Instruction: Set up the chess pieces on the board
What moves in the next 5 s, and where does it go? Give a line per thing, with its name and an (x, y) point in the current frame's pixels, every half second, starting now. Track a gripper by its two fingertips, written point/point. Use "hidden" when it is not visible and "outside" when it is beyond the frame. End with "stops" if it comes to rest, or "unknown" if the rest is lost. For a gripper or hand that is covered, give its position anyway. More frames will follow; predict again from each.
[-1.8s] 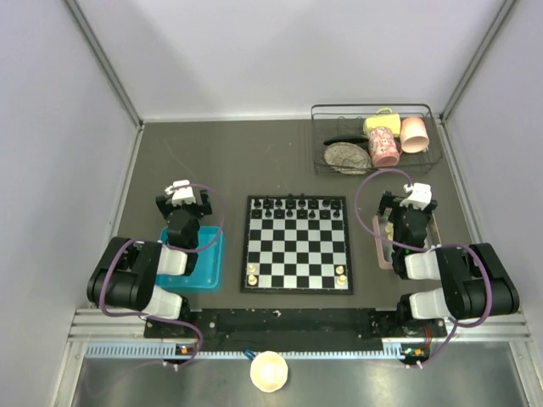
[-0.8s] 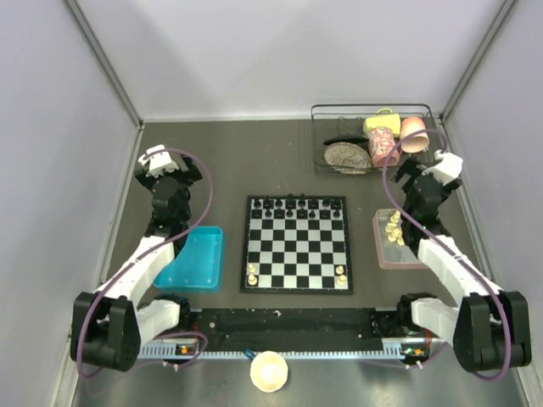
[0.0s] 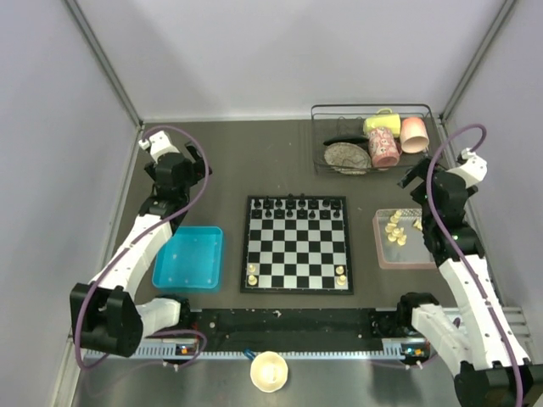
robot's left gripper: (175, 173)/(201, 159) (194, 172)/(221, 164) (223, 170)/(252, 170) (229, 171)/(257, 172) (233, 171)/(260, 173) (234, 172)/(261, 174) (235, 172)/(262, 175) stops
robot's right gripper: (409, 170)/(438, 188) (399, 184)/(427, 201) (399, 197)/(422, 211) (395, 213)/(412, 224) (393, 221)/(404, 229) (393, 228)/(401, 233) (396, 228)/(401, 232) stops

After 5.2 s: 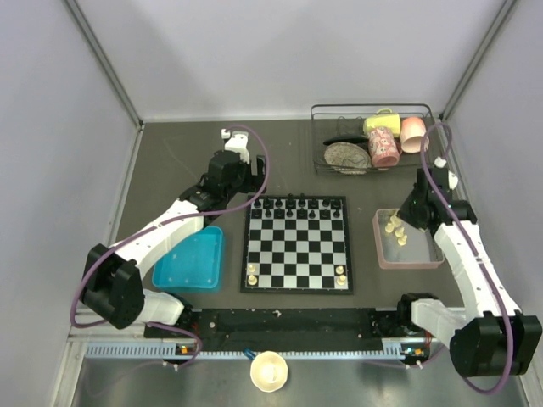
white chess queen: (395, 220) (368, 206) (343, 219) (331, 236) (317, 249) (308, 261) (309, 266) (310, 267) (304, 271) (299, 273) (294, 275)
robot's left gripper: (239, 173)/(266, 177) (240, 173)/(267, 177) (233, 171)/(259, 172) (232, 172)/(259, 172) (225, 172)/(251, 170) stops
robot's right gripper: (401, 215)/(404, 217) (368, 192)/(371, 193) (341, 209)/(345, 209) (338, 225)/(341, 225) (316, 238)/(319, 236) (307, 255)/(310, 254) (311, 257)/(314, 256) (308, 260)/(311, 259) (302, 265)/(305, 263) (298, 266)/(301, 265) (292, 269)/(295, 267)

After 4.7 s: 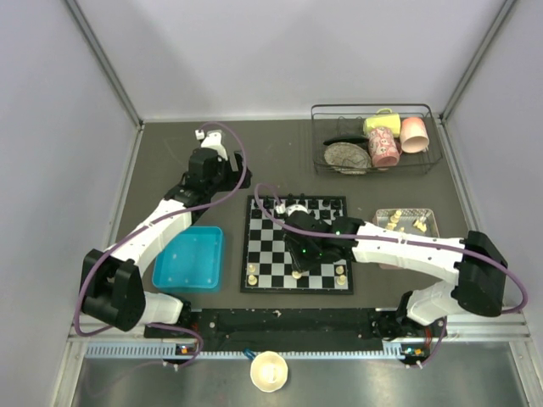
white chess queen: (297, 273) (292, 277) stops
robot's right gripper: (295, 267)/(298, 265) (290, 271)/(293, 270) (289, 273)/(292, 271) (290, 274)/(292, 273) stops

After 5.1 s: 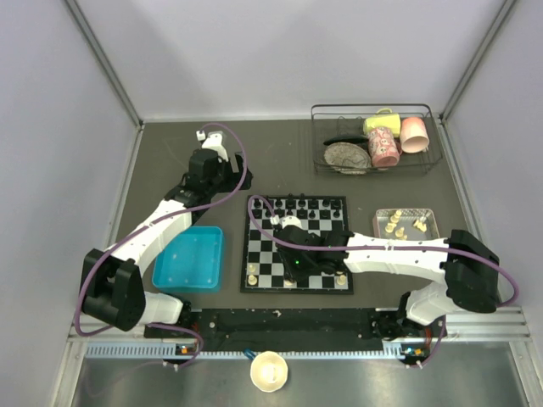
robot's right gripper: (287, 276)/(289, 275) (287, 276)/(289, 275) (287, 276)/(289, 275) (287, 276)/(290, 275) (289, 276)/(291, 275) (289, 276)/(291, 275) (289, 276)/(291, 275) (288, 277)/(294, 274) (284, 277)/(296, 271) (295, 241)/(309, 237) (371, 212)/(385, 218)

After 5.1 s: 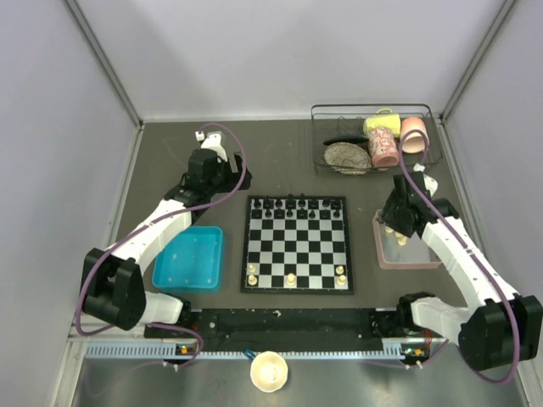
white chess king: hidden (395, 217) (395, 217) (395, 217) (395, 217) (396, 217) (397, 218) (403, 210) (363, 206) (317, 243) (305, 265)
robot's right gripper: (382, 220)/(396, 227) (400, 218)/(411, 226) (402, 222)/(410, 227) (398, 218)/(411, 227) (395, 209)/(406, 217) (397, 212)/(403, 216) (399, 212)/(402, 214) (406, 205)/(409, 207) (373, 195)/(376, 196) (315, 239)/(319, 238) (304, 260)/(307, 259)

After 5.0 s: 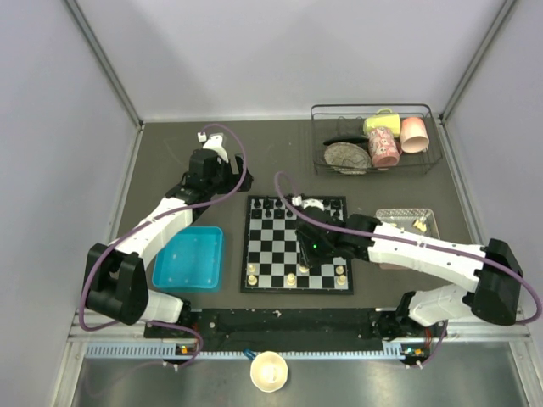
white chess king: (304, 267) (307, 276) (305, 279) stops
robot's right gripper: (303, 262)/(306, 261) (305, 271)/(309, 270) (302, 274)/(306, 273) (302, 277)/(306, 276) (302, 275)/(305, 275) (301, 275)/(304, 274) (300, 275)/(304, 274) (300, 275)/(304, 274) (301, 280)/(311, 277) (299, 278)/(309, 275) (298, 269)/(309, 266)

